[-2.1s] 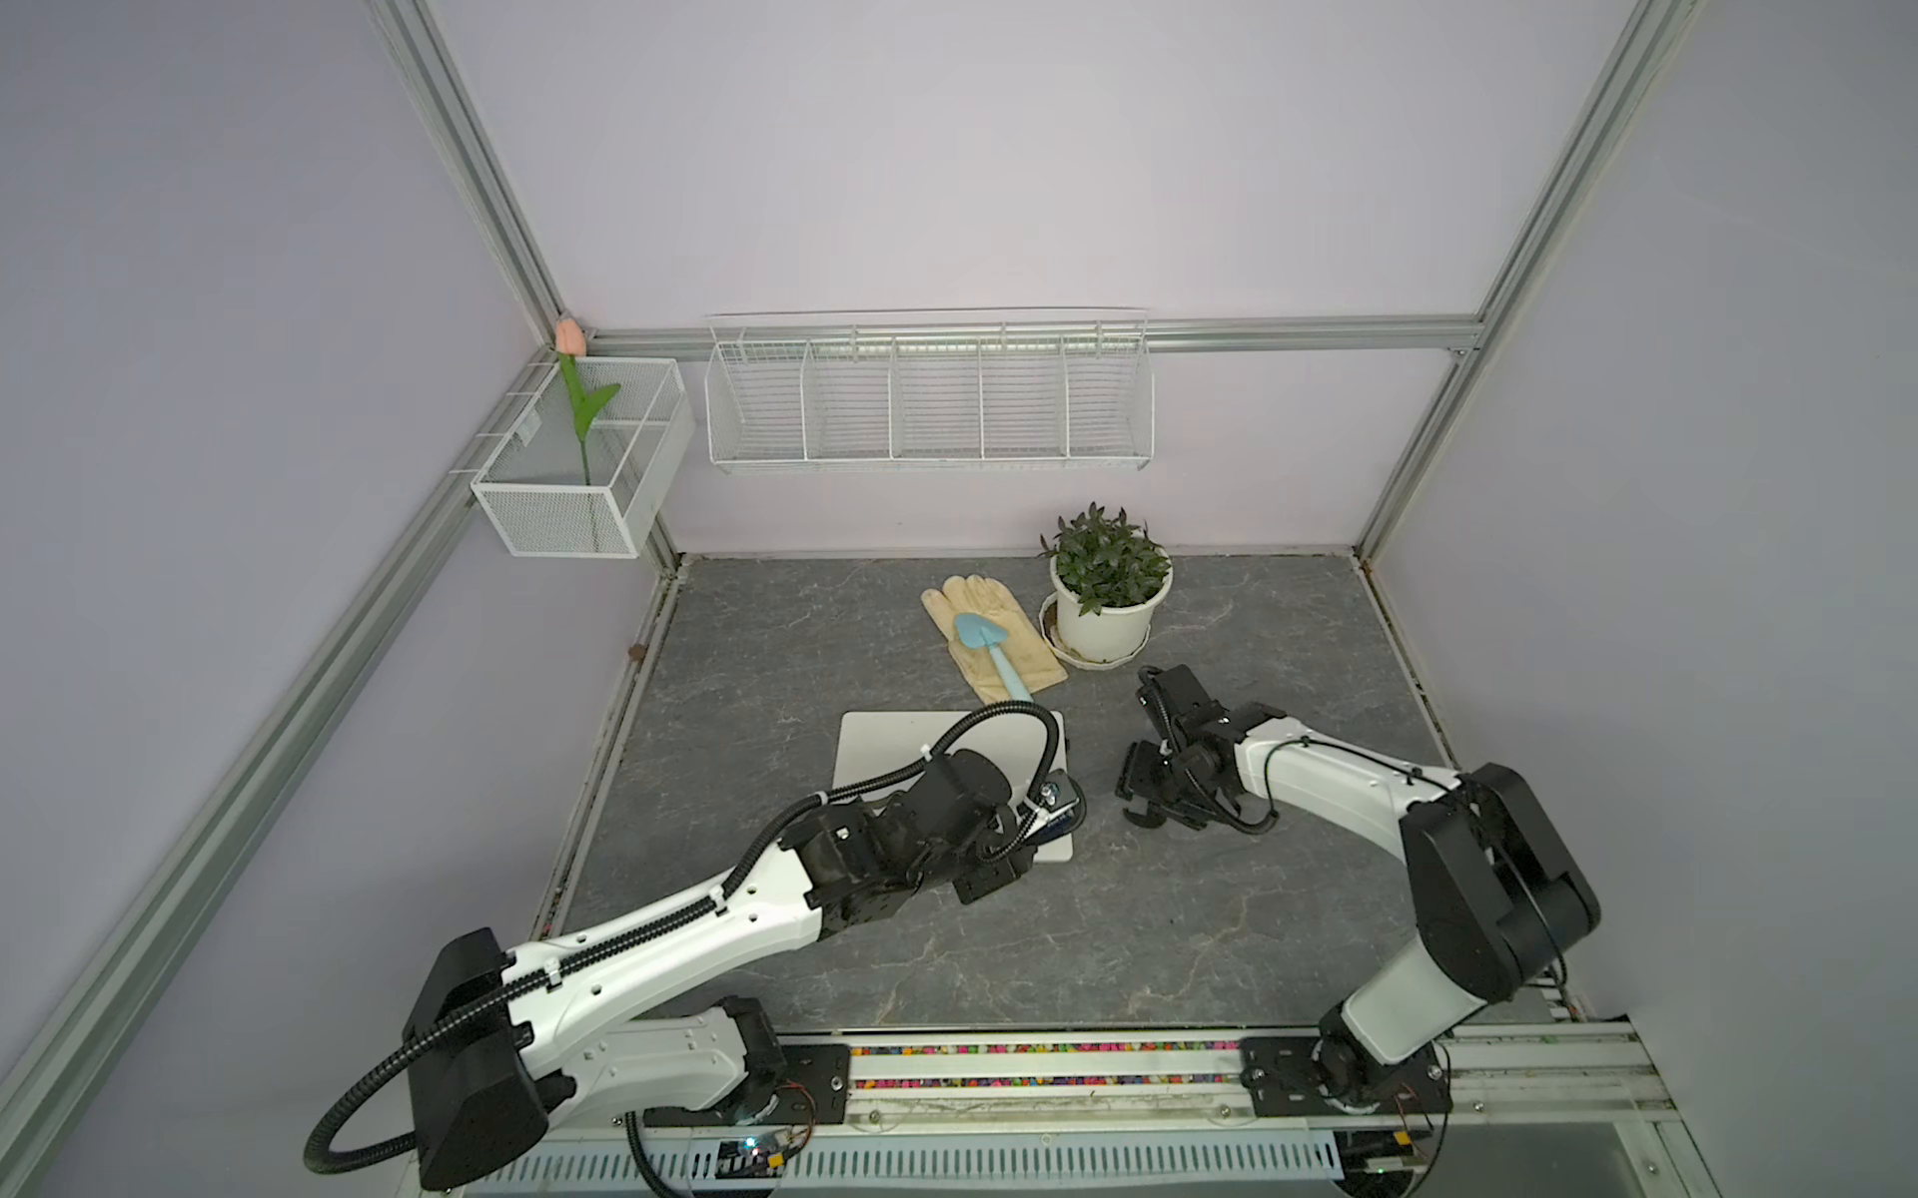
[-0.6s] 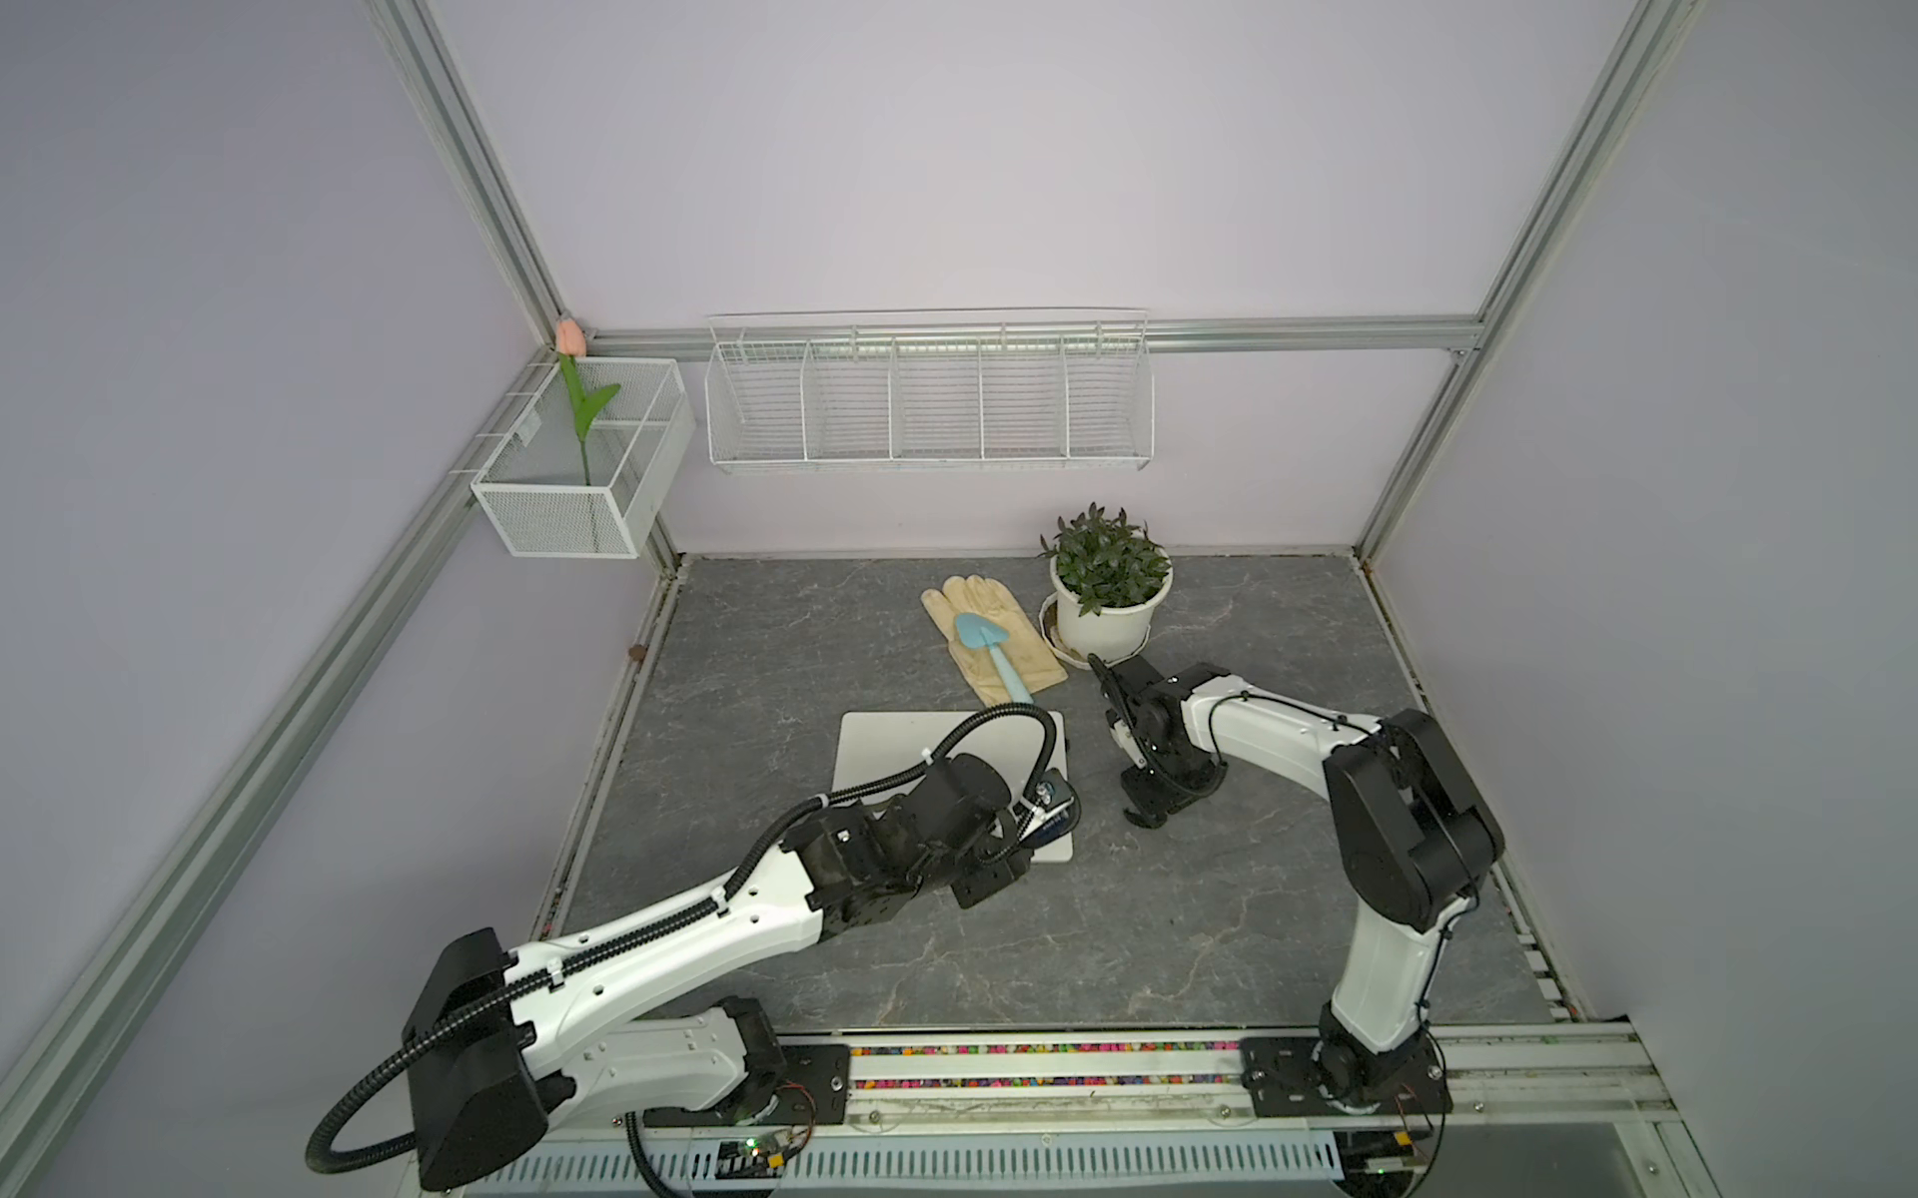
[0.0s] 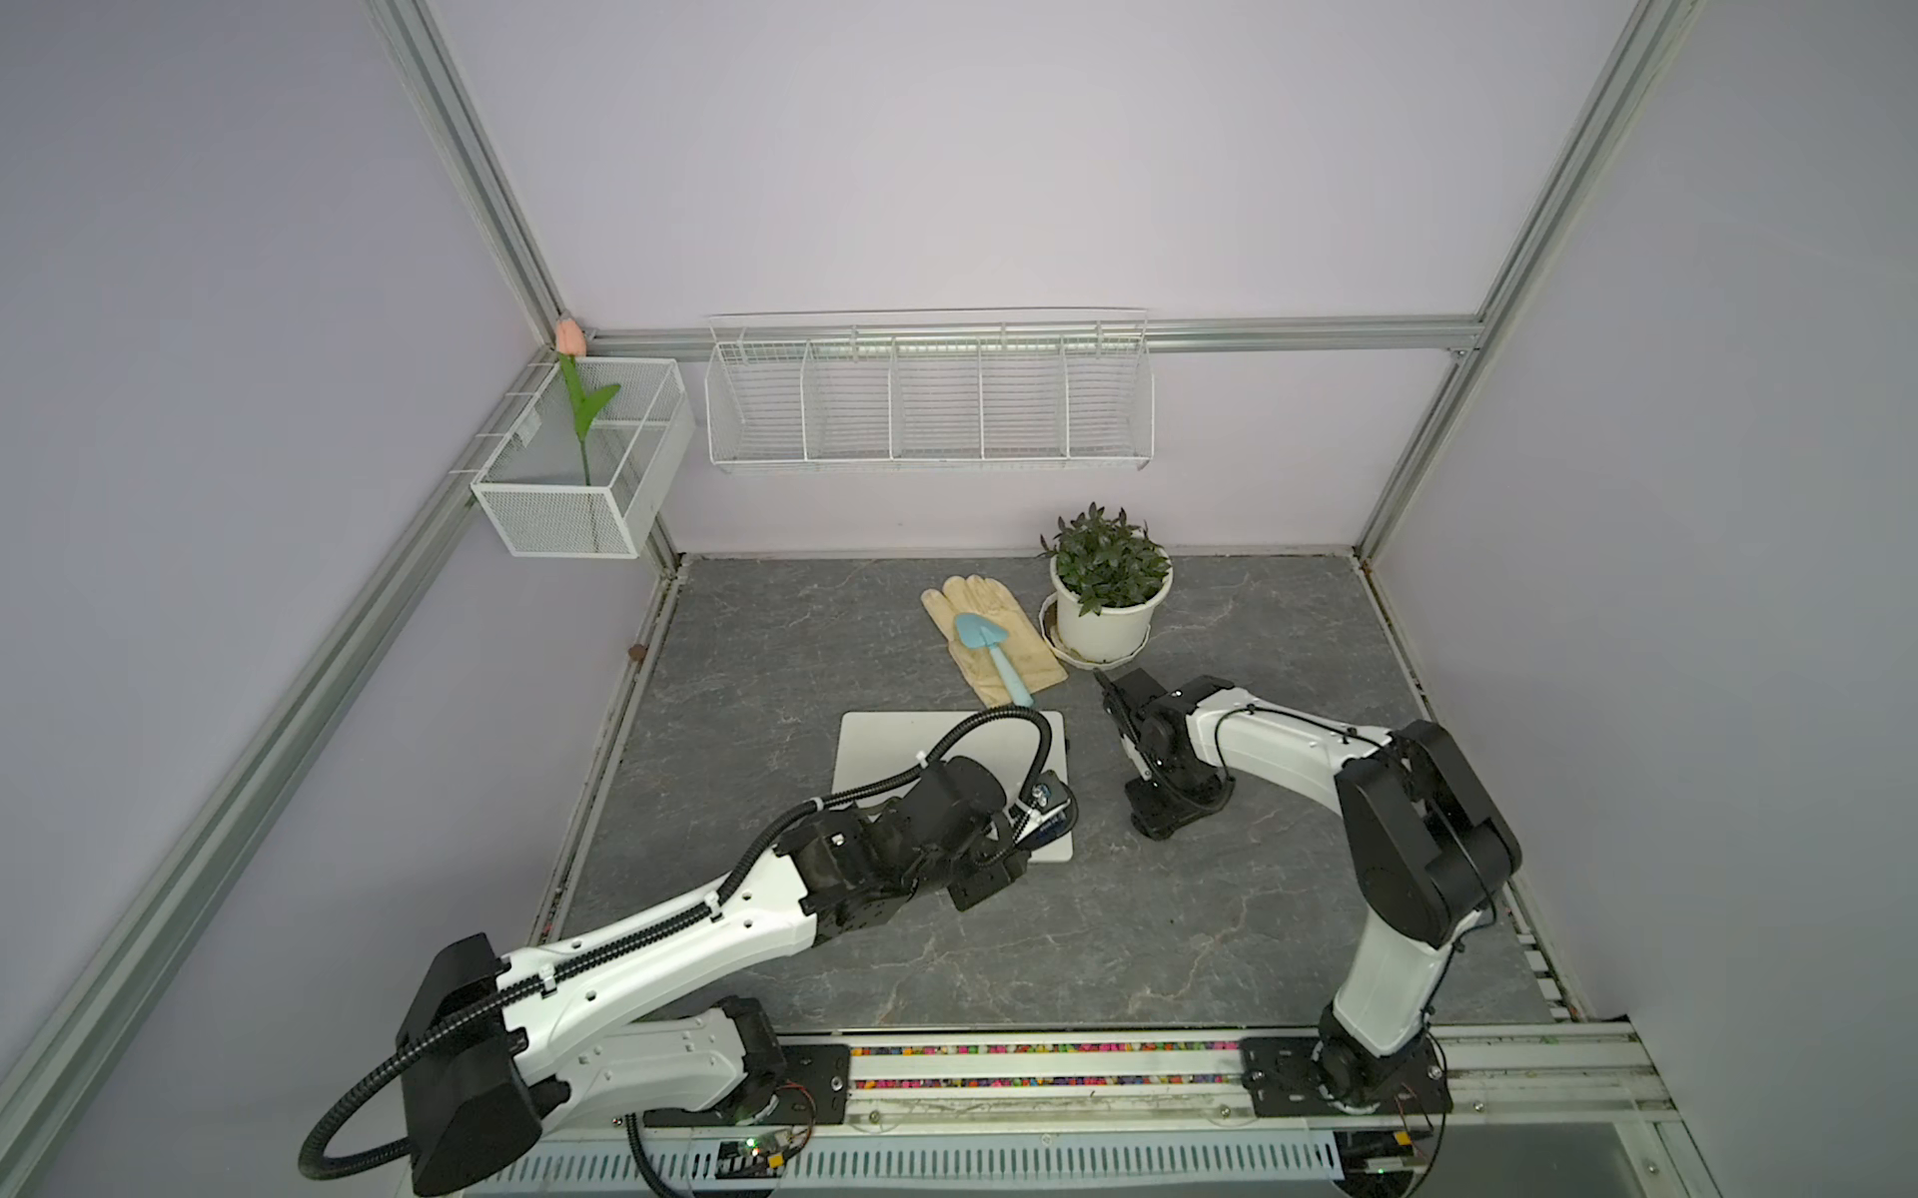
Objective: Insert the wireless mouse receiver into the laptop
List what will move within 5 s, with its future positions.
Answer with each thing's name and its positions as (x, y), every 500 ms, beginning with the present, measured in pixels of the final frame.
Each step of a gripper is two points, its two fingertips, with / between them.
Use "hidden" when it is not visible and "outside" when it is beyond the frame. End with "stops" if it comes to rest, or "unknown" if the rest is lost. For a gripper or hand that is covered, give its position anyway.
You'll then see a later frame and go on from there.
small black battery cover: (1148, 821) (1145, 827) hidden hidden hidden hidden (1121, 770) (1107, 777) (1096, 779) stops
robot's right gripper: (1157, 832)/(1190, 816) (1144, 816)/(1173, 805) (1122, 854)/(1143, 835) (1129, 853)/(1145, 831) (1134, 845)/(1140, 837) (1141, 827)/(1143, 825) (1131, 759)/(1132, 759) (1112, 777)/(1112, 777) stops

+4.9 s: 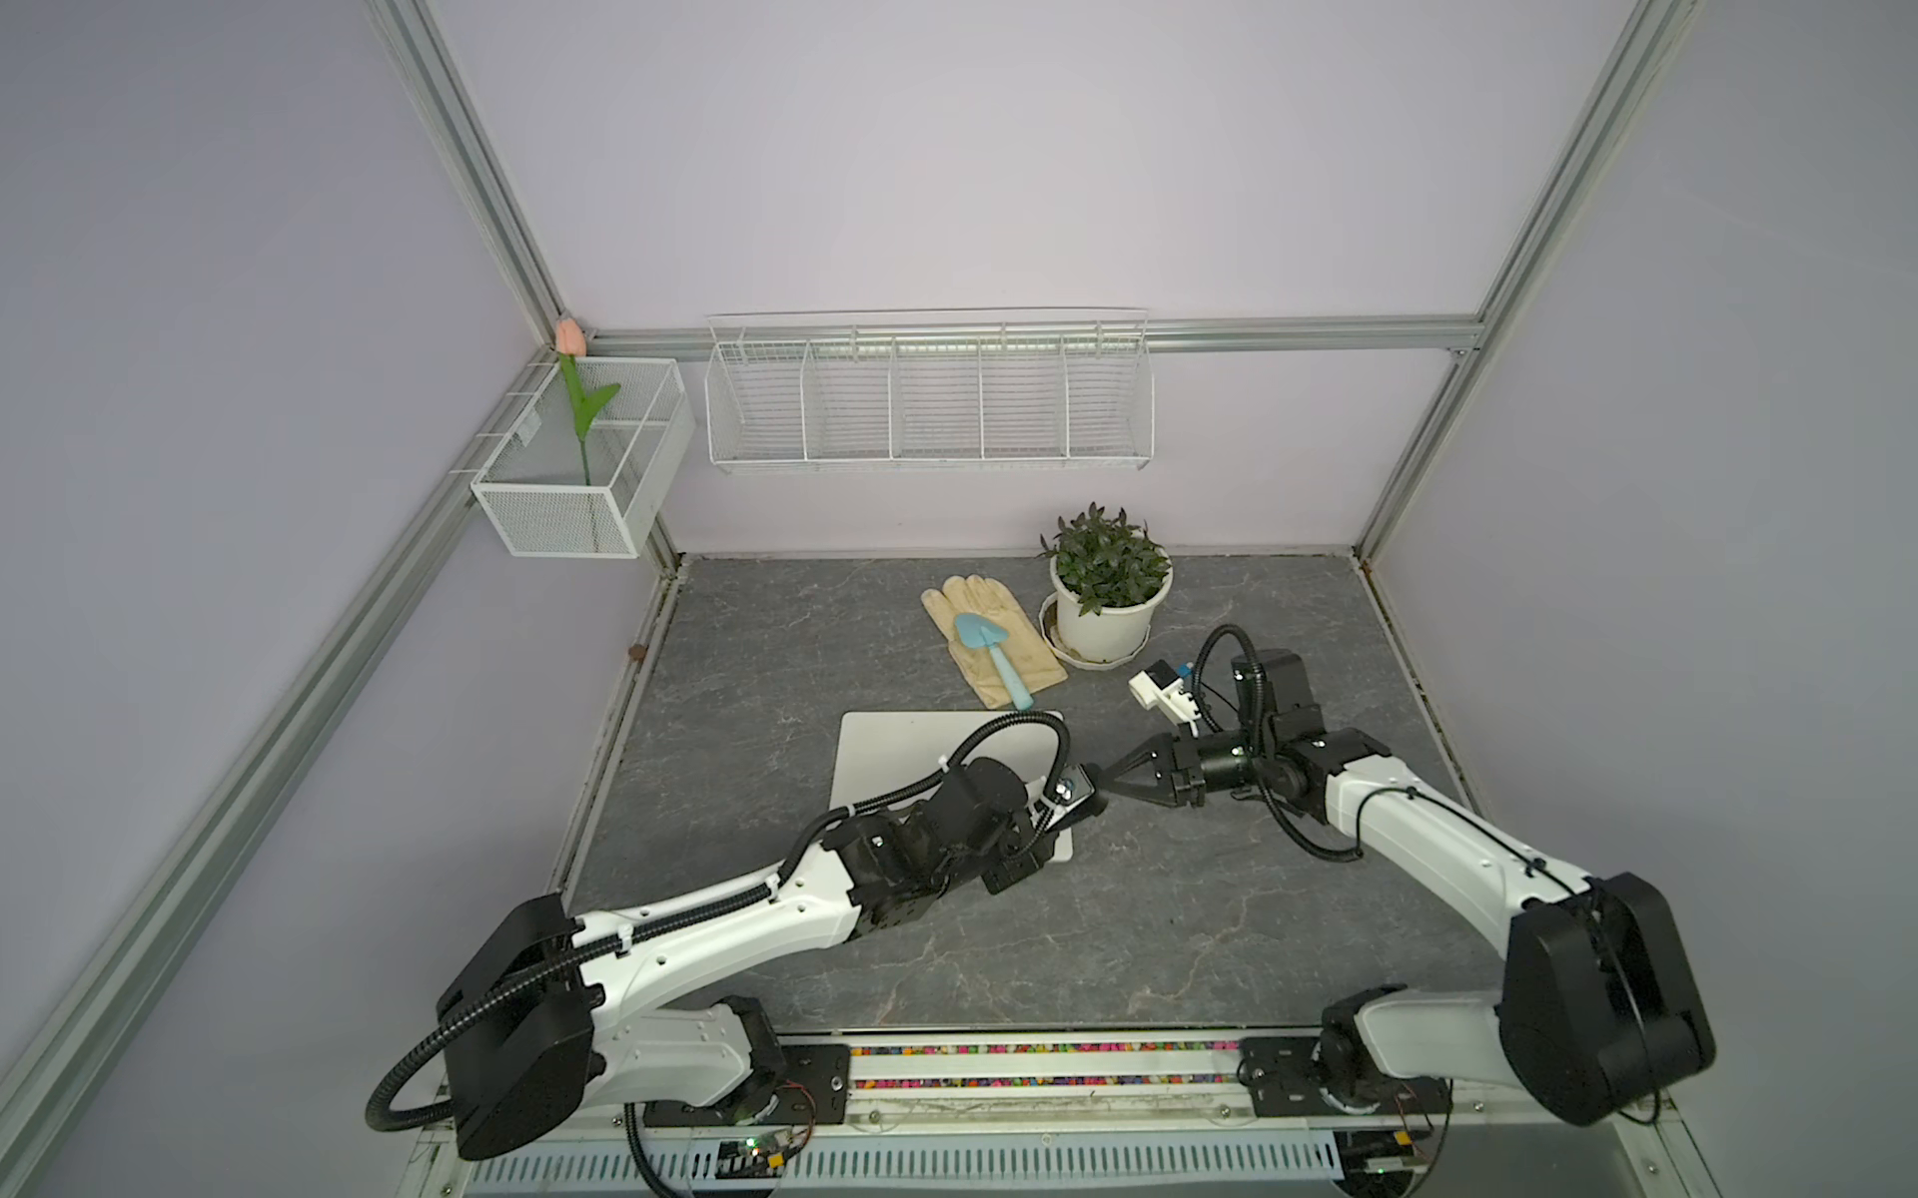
black wireless mouse: (1067, 803) (1073, 815) (1080, 853) (1087, 891) (1089, 900) (1091, 901) (1091, 898) (1091, 894) (1092, 890) (1091, 878) (1083, 857)
small black battery cover: (1091, 785) (1097, 791) (1116, 799) (1135, 807) (1140, 810) (1142, 812) (1142, 812) (1142, 812) (1143, 812) (1138, 812) (1122, 813)
robot's left gripper: (1028, 790)/(1051, 831) (1033, 806)/(1055, 845) (1054, 863)/(1071, 903) (1053, 877)/(1078, 937) (1052, 880)/(1076, 943) (1061, 883)/(1080, 947) (1064, 878)/(1083, 939) (1066, 879)/(1086, 935) (1072, 878)/(1092, 928) (1063, 871)/(1082, 916) (1043, 820)/(1062, 865)
robot's right gripper: (1099, 782)/(1099, 783) (1101, 790)/(1102, 791) (1130, 805)/(1131, 806) stops

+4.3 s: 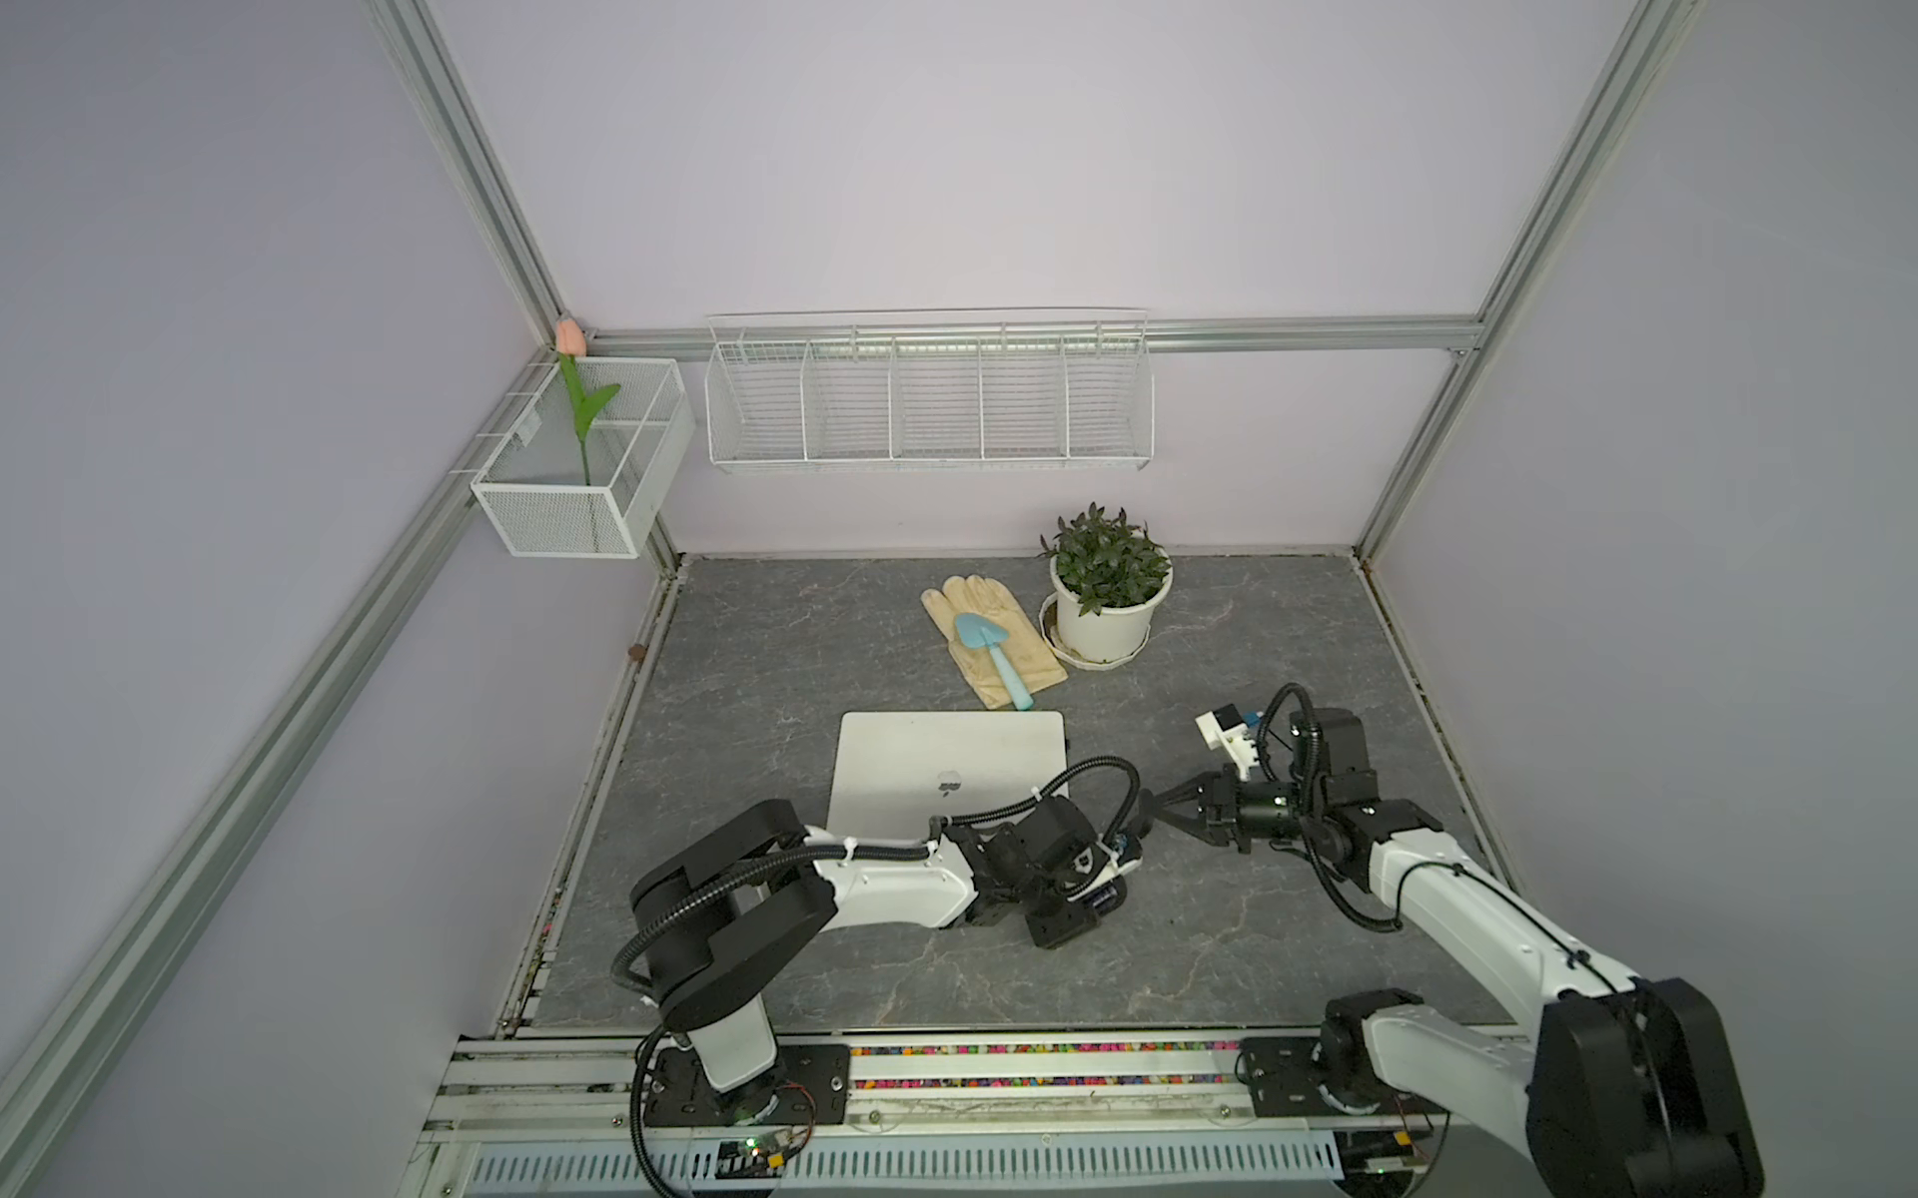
black wireless mouse: (1094, 887) (1086, 865) (1079, 844) stops
small black battery cover: (1145, 812) (1129, 813) (1113, 814) (1099, 815) (1097, 817) stops
robot's left gripper: (1074, 877)/(1093, 923) (1039, 816)/(1060, 861) (1044, 822)/(1063, 867) (1047, 821)/(1066, 867) stops
robot's right gripper: (1147, 806)/(1148, 807) (1152, 799)/(1152, 800) (1111, 814)/(1112, 815) (1103, 805)/(1103, 805) (1101, 807)/(1102, 807) (1100, 810)/(1100, 811) (1099, 820)/(1099, 820) stops

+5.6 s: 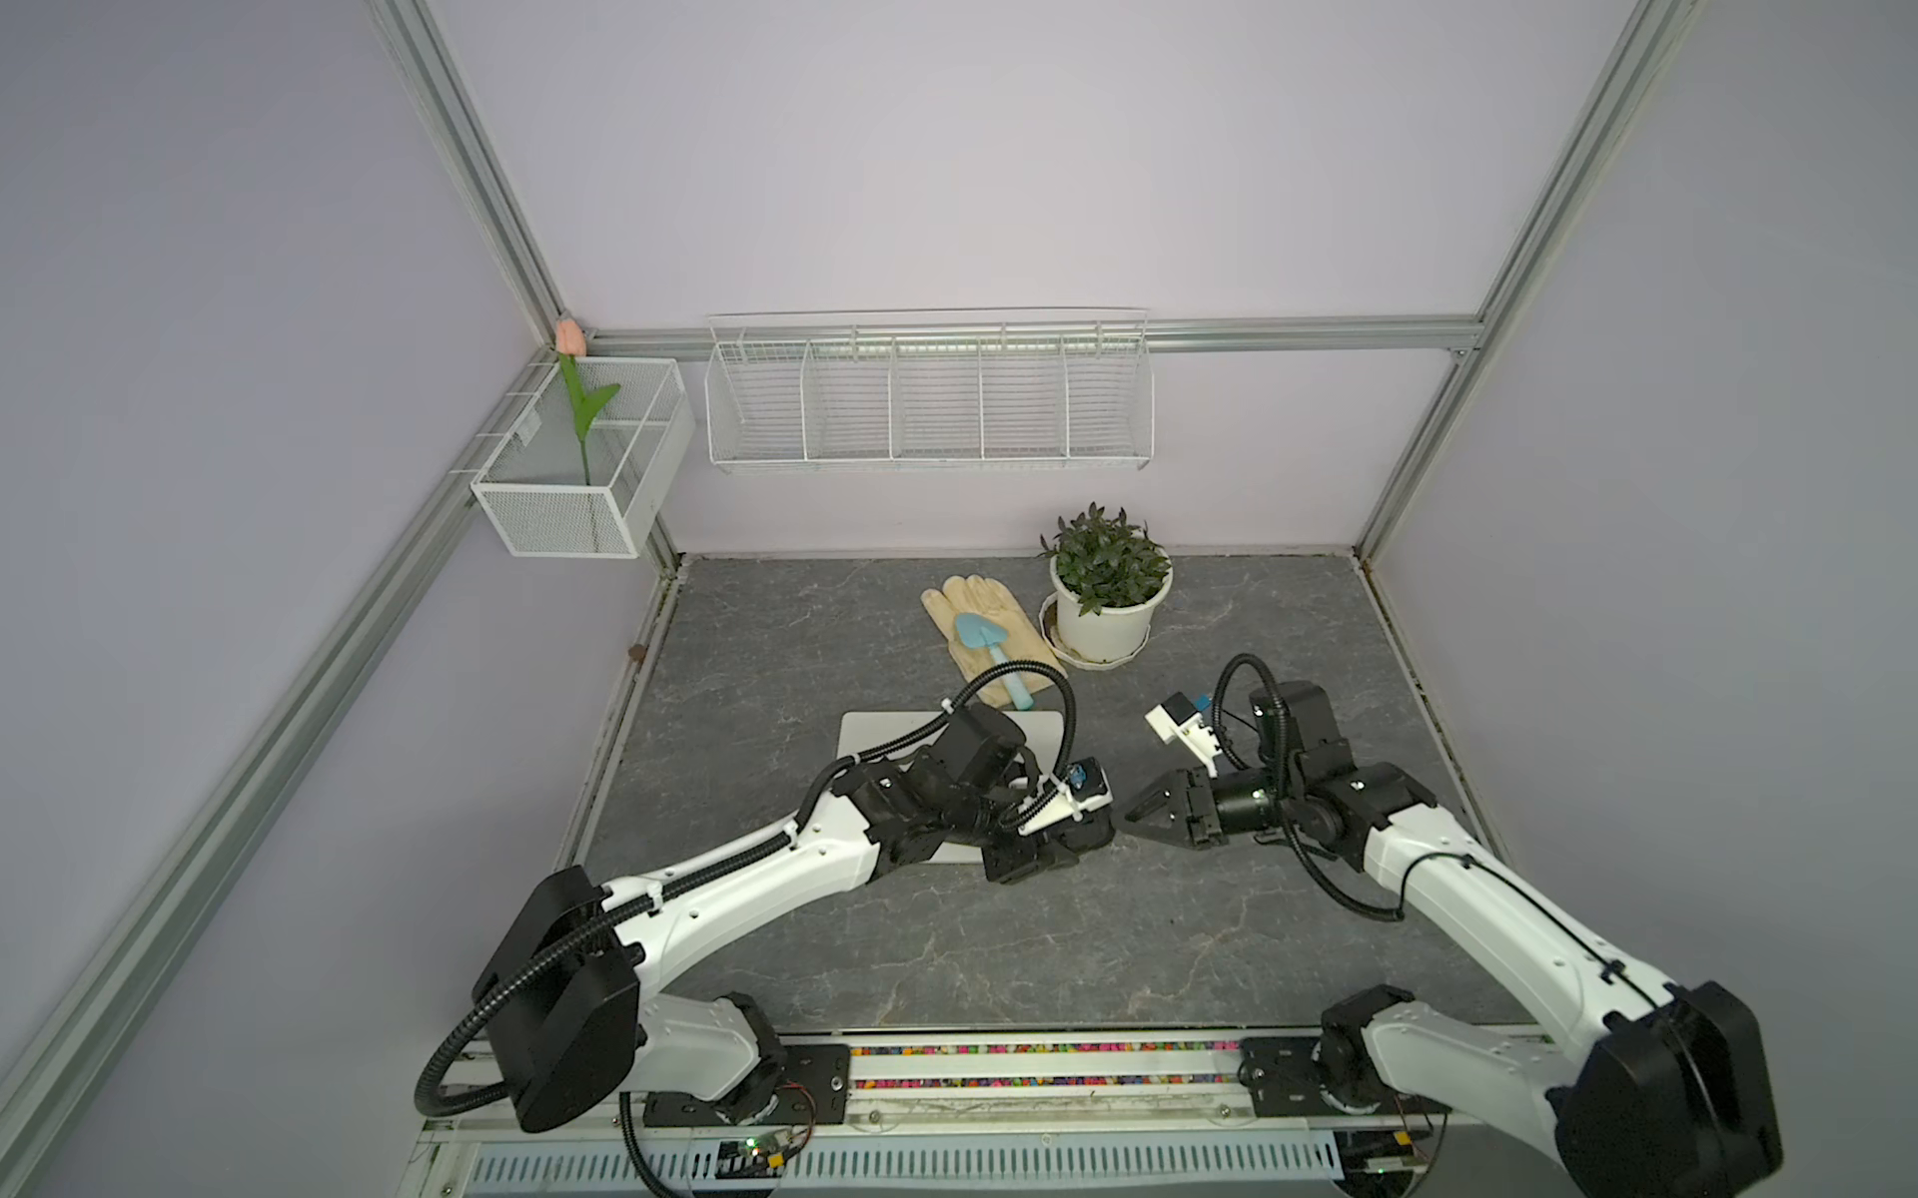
robot's right gripper: (1111, 821)/(1121, 827) (1102, 830)/(1118, 834) (1087, 824)/(1104, 828) (1085, 824)/(1099, 825) (1089, 829)/(1105, 827) (1083, 839)/(1098, 835) (1084, 839)/(1099, 832) (1078, 826)/(1098, 820) (1106, 791)/(1128, 787) (1117, 801)/(1142, 800) (1103, 810)/(1128, 809)

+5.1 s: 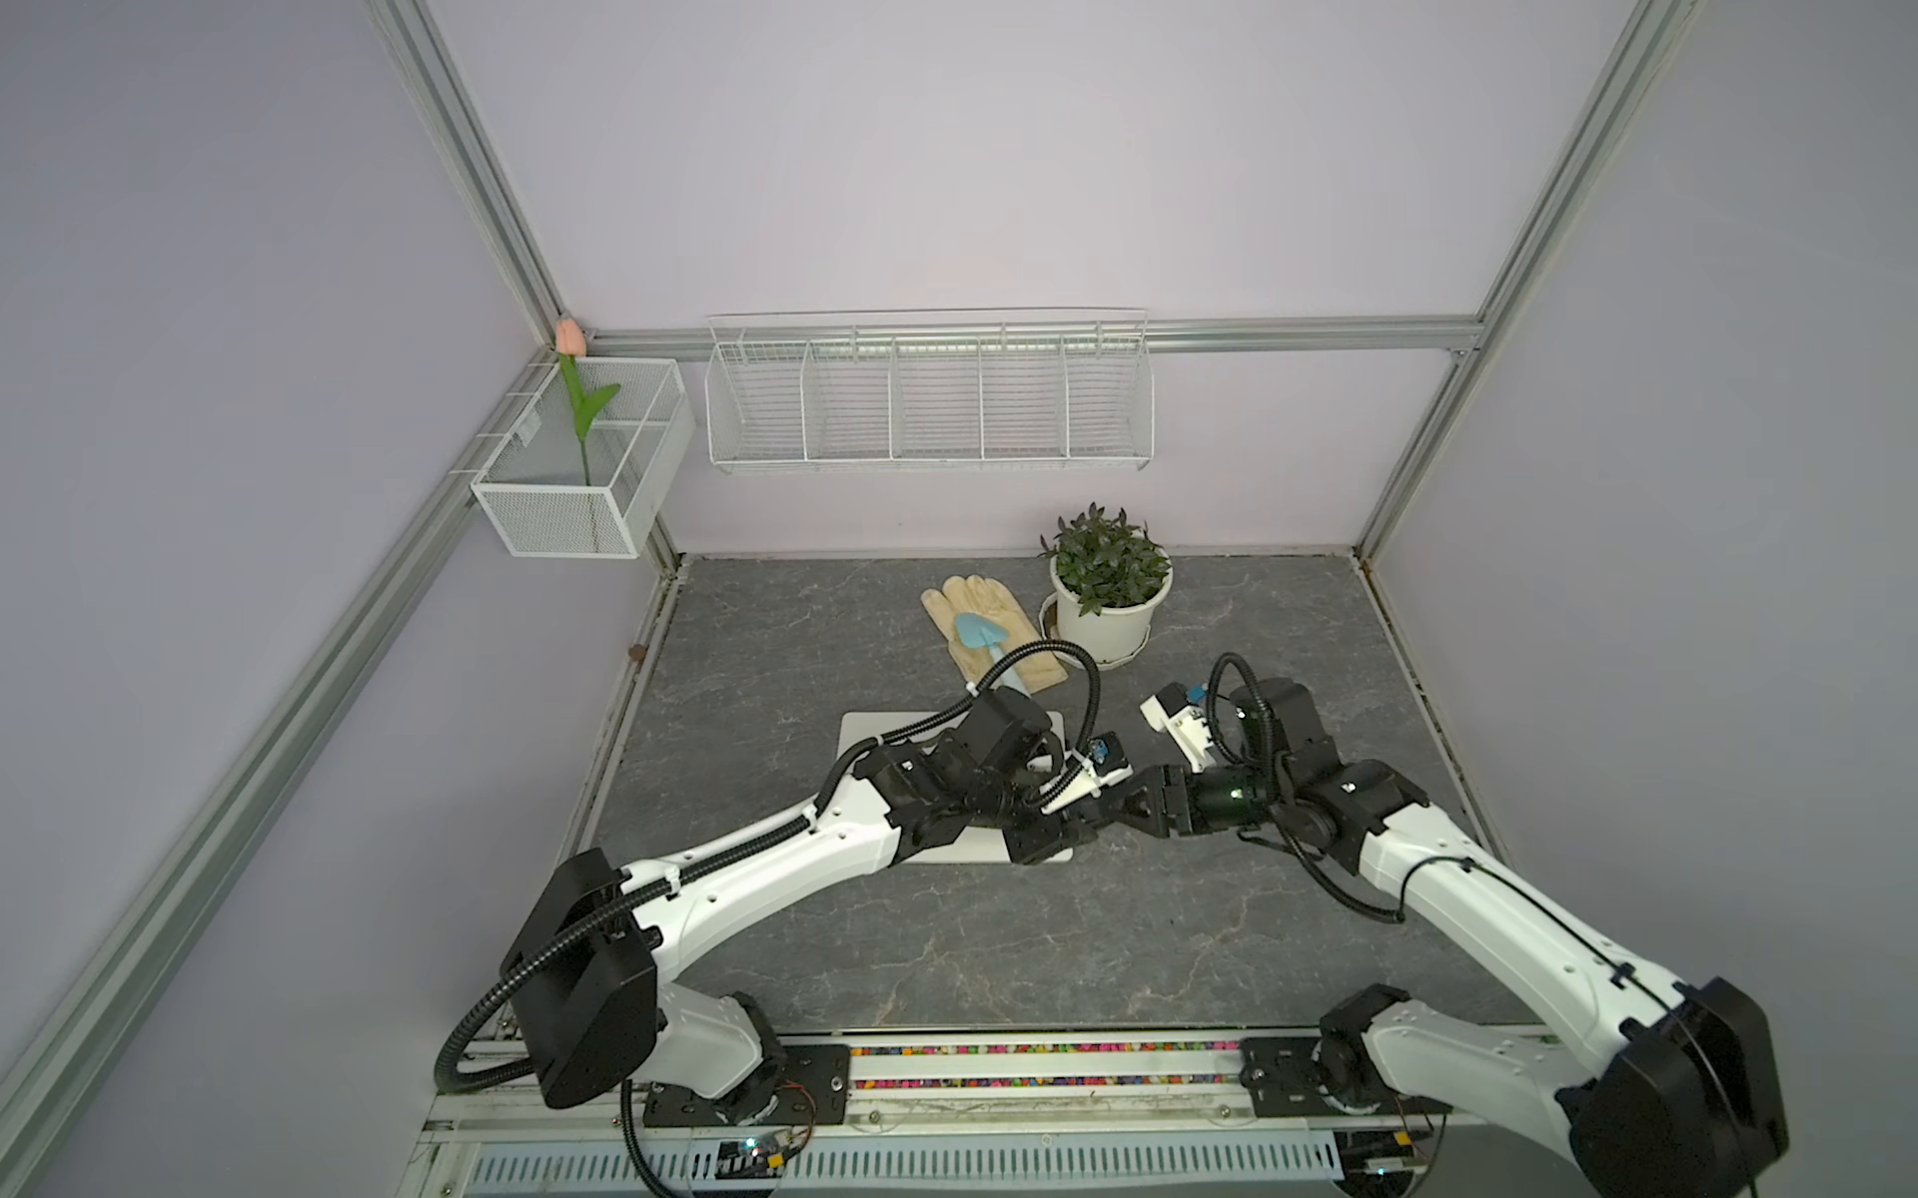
robot's right gripper: (1101, 808)/(1126, 807) (1096, 807)/(1119, 806) (1089, 804)/(1108, 803) (1087, 800)/(1105, 800) (1094, 786)/(1115, 787) (1123, 757)/(1143, 761) (1120, 757)/(1141, 761) (1118, 791)/(1140, 792) (1109, 800)/(1131, 800) (1106, 806)/(1127, 805) (1091, 811)/(1112, 808)

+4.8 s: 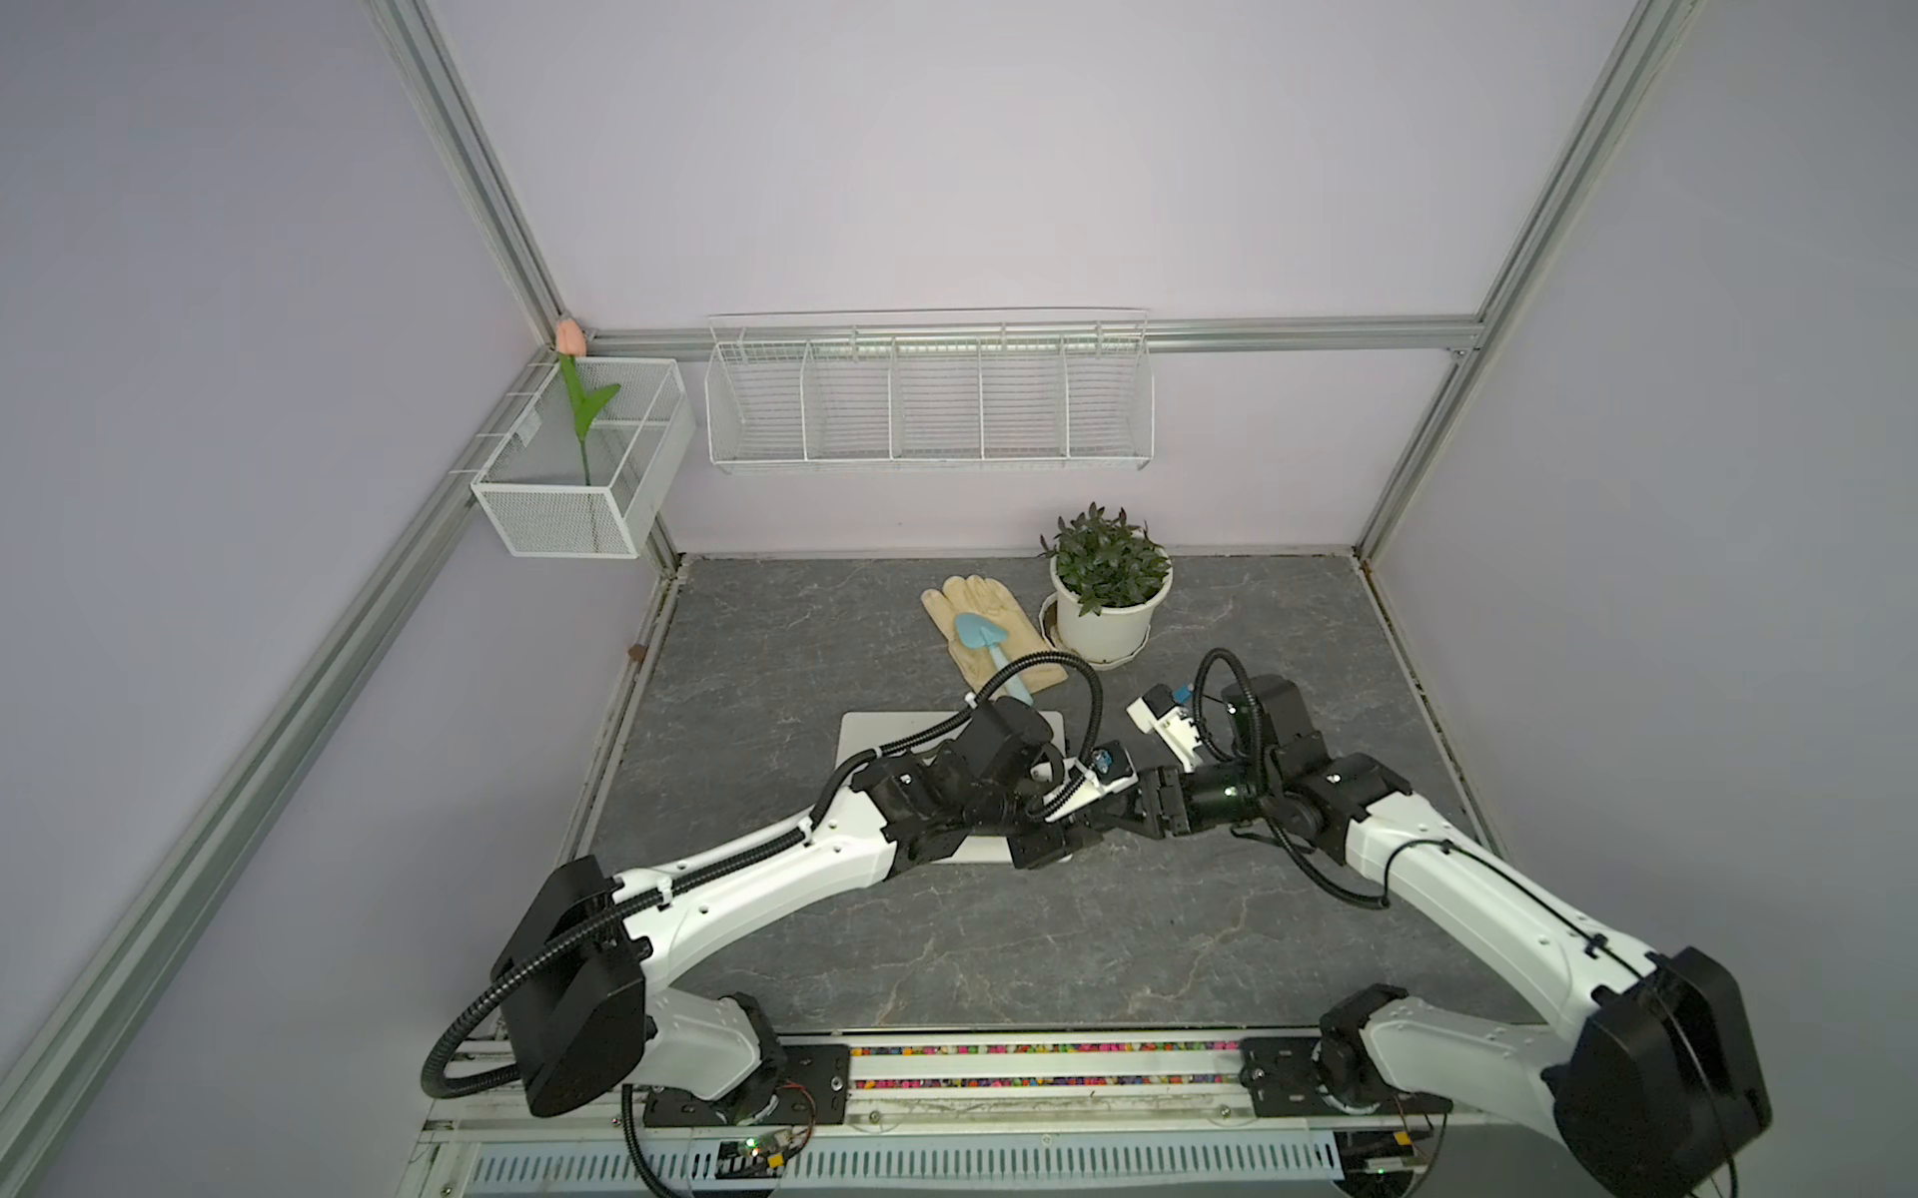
black wireless mouse: (1106, 806) (1108, 791) (1110, 782) (1112, 779) (1110, 777) stops
robot's left gripper: (1081, 786)/(1098, 836) (1083, 769)/(1102, 819) (1083, 764)/(1105, 811) (1085, 761)/(1107, 808) (1081, 762)/(1103, 809) (1083, 759)/(1107, 805) (1084, 760)/(1109, 805) (1087, 759)/(1113, 803) (1095, 759)/(1120, 803) stops
robot's right gripper: (1093, 813)/(1114, 811) (1103, 791)/(1128, 789) (1138, 759)/(1163, 759) (1136, 757)/(1161, 759) (1122, 761)/(1146, 762) (1147, 729)/(1175, 733) (1112, 767)/(1140, 763) (1152, 731)/(1182, 737) (1115, 743)/(1133, 752) stops

